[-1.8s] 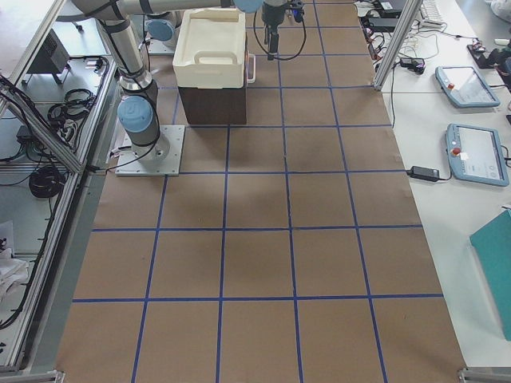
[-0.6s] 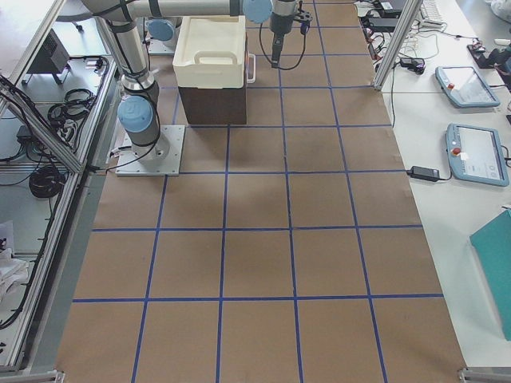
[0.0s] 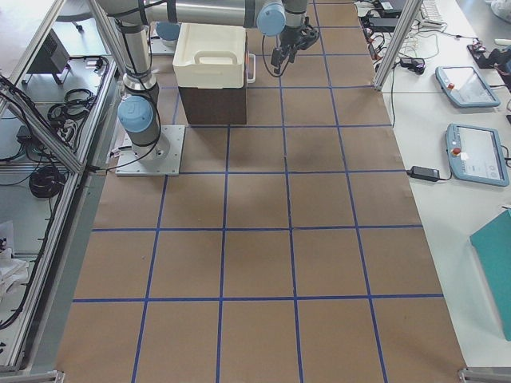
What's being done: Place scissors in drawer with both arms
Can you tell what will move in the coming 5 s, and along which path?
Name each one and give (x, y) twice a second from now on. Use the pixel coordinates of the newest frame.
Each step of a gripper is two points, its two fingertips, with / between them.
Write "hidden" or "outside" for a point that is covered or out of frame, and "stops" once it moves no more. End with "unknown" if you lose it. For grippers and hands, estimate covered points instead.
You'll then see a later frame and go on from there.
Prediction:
robot's right gripper: (291, 63)/(277, 73) (291, 67)/(274, 72) (286, 70)/(267, 71) (282, 72)/(264, 70) (281, 71)/(262, 67) (276, 72)/(258, 67) (275, 72)/(256, 66) (273, 71)/(256, 63) (268, 75)/(251, 66) (265, 77)/(249, 67) (265, 79)/(249, 69)

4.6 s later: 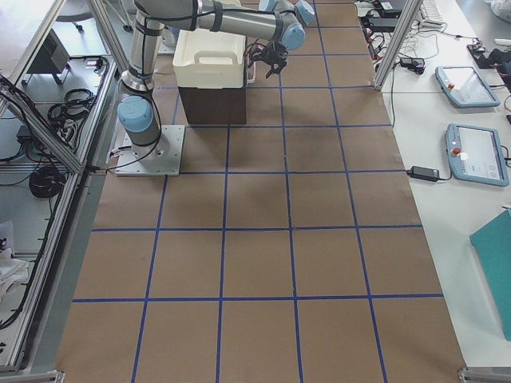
wooden drawer with white handle: (227, 71) (227, 71) (227, 71) (228, 71) (232, 71) (235, 71) (239, 71) (244, 72) (248, 72) (251, 72) (255, 73)
robot's left gripper: outside outside (296, 3)/(281, 3) (296, 8)/(282, 6) (298, 10)/(284, 9) (298, 12)/(284, 11) (298, 13)/(283, 12) (297, 13)/(283, 13) (296, 14)/(284, 13) stops
robot's right gripper: (265, 77)/(249, 67) (265, 79)/(249, 69) (264, 80)/(248, 71) (264, 82)/(248, 72) (266, 82)/(250, 73) (274, 80)/(257, 74) (281, 78)/(263, 73) (286, 77)/(268, 74) (290, 75)/(273, 73) (294, 76)/(276, 74) (298, 75)/(280, 74)

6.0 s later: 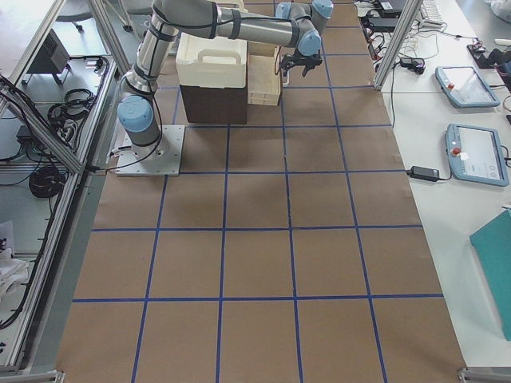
robot's left gripper: outside outside outside outside outside outside outside outside (280, 22)/(273, 22) (277, 44)/(270, 44) (275, 55)/(268, 55)
robot's right gripper: (303, 77)/(285, 76) (305, 77)/(287, 77) (309, 76)/(292, 77) (311, 78)/(293, 78) (312, 76)/(294, 77) (313, 65)/(294, 67) (312, 49)/(297, 58) (309, 46)/(304, 60) (303, 45)/(304, 59) (300, 46)/(304, 59) (292, 44)/(296, 58)

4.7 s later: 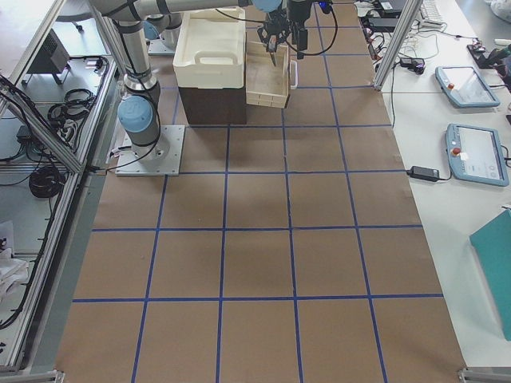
orange-handled scissors: (271, 49) (270, 55) (268, 61) (267, 65) (266, 68) stops
robot's left gripper: (275, 50)/(268, 50) (274, 57)/(267, 57) (271, 62)/(265, 61) (270, 67)/(263, 67) (269, 69)/(263, 69) (270, 70)/(258, 70) (277, 57)/(257, 57) (286, 25)/(266, 30) outside/(267, 4) outside outside
robot's right gripper: (296, 45)/(301, 59) (291, 43)/(295, 58) (291, 42)/(293, 57) (289, 43)/(291, 58) stops

